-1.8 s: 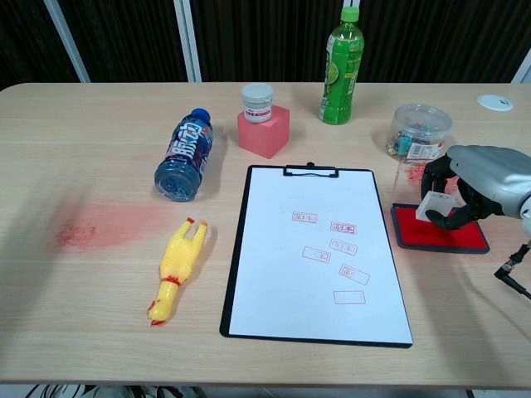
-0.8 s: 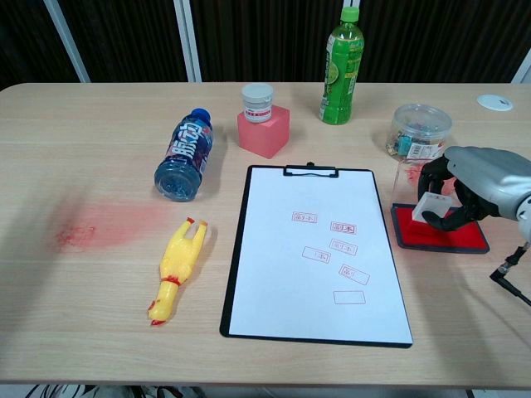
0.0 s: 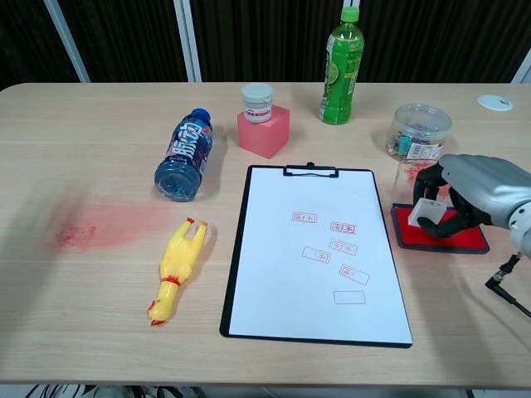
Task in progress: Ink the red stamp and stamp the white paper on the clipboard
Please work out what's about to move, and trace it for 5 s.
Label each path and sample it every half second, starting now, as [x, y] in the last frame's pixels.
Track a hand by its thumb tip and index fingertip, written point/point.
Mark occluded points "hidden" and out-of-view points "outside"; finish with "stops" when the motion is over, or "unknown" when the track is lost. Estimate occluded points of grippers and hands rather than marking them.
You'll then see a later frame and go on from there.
red and white stamp: [426, 219] [426, 217] [415, 210] [365, 205] [303, 209] [296, 220] [296, 223] stops
five-fingered robot hand: [420, 221]/[429, 201] [420, 219]/[429, 199] [411, 212]/[420, 191] [361, 206]/[371, 184] [297, 211]/[309, 189] [291, 221]/[302, 202] [290, 225]/[301, 206] [290, 227]/[302, 208] stops

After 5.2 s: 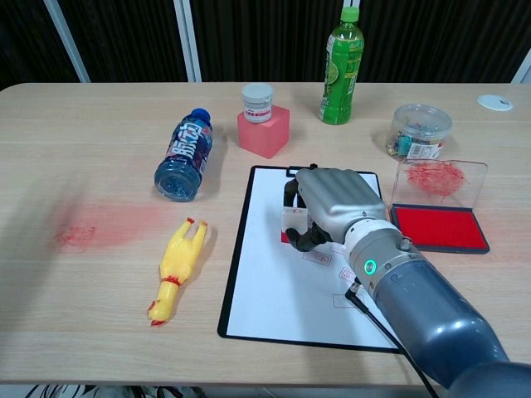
red and white stamp: [294, 226] [293, 226] [292, 220] [289, 191] [327, 159] [406, 157] [484, 184] [529, 210] [529, 228] [525, 237] [524, 240]
five-fingered robot hand: [289, 231]/[300, 211] [288, 232]/[299, 211] [286, 226]/[297, 205] [283, 195]/[295, 173] [321, 163]/[334, 138] [400, 161]/[411, 135] [480, 186]/[489, 161] [529, 213]/[529, 188] [529, 230]/[529, 206] [522, 237]/[529, 214] [521, 240]/[529, 216]

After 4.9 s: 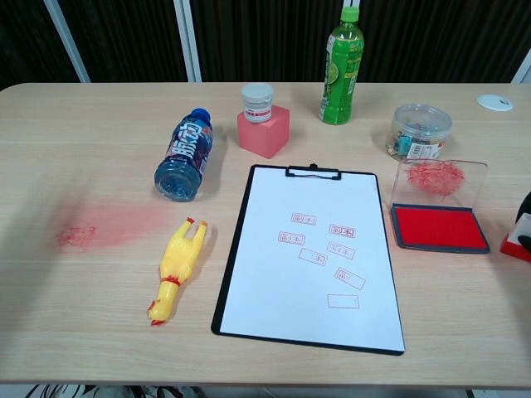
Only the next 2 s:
five-fingered robot hand: [520, 239]/[529, 216] [523, 243]/[529, 219] [526, 245]/[529, 222] [528, 247]/[529, 223] [527, 251]/[529, 225]

